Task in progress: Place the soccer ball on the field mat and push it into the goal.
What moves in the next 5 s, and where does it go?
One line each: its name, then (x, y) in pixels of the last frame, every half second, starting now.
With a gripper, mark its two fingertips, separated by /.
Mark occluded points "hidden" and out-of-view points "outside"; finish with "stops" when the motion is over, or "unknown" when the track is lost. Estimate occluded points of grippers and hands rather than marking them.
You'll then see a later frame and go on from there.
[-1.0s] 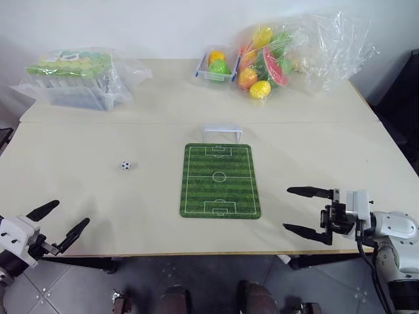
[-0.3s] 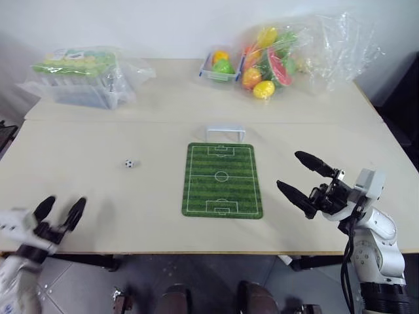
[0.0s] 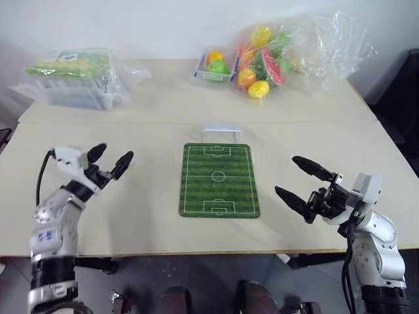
small black and white soccer ball: hidden (122, 167) (137, 172) (174, 187) (211, 202) (225, 208) (225, 207) (225, 207) (225, 207) (225, 200) (226, 189)
left gripper: (105, 145)/(132, 152) (124, 156)/(146, 164) (136, 166)/(154, 174) (176, 182)/(187, 191) (215, 197)/(219, 208) (223, 204)/(224, 216) (204, 206)/(206, 221) (186, 209)/(188, 226) (206, 225)/(206, 233) (231, 210)/(232, 215) (231, 193)/(232, 197)
right gripper: (292, 158)/(275, 187) (293, 164)/(275, 193) (297, 173)/(280, 202) (304, 185)/(289, 216) (311, 197)/(298, 230) (309, 207)/(299, 245) (306, 206)/(297, 244) (302, 205)/(294, 244) (303, 209)/(296, 247) (303, 211)/(295, 248) (301, 205)/(291, 242)

